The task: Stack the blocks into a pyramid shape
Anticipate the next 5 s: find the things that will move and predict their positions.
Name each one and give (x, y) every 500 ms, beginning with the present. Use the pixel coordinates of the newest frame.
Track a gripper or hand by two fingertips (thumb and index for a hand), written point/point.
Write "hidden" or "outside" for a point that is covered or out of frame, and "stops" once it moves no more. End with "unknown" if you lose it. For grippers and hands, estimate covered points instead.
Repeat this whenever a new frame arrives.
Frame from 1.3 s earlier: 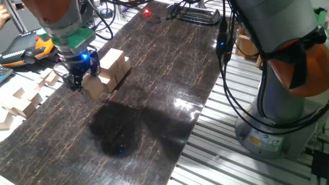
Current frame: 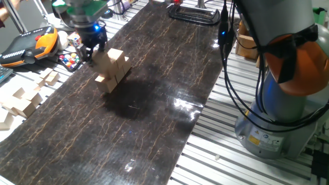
wooden block: (101, 61) (104, 57) (108, 54) stops
human hand: (17, 8)/(20, 3) (17, 8)/(21, 3) (18, 8)/(23, 4) (13, 13)/(14, 9) (10, 14)/(9, 10) (15, 6)/(19, 2) stops
gripper: (92, 64)/(102, 53) (98, 58)/(108, 48) (101, 56)/(110, 46) stops

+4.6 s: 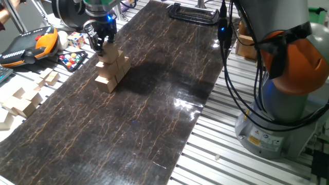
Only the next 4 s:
gripper: (101, 54)/(110, 46) (101, 54)/(111, 45) (101, 54)/(111, 44) (100, 52)/(112, 40) (102, 46)/(115, 35) (107, 43)/(114, 37) (112, 41)/(112, 40) (116, 41)/(116, 41) (117, 41)/(117, 41)

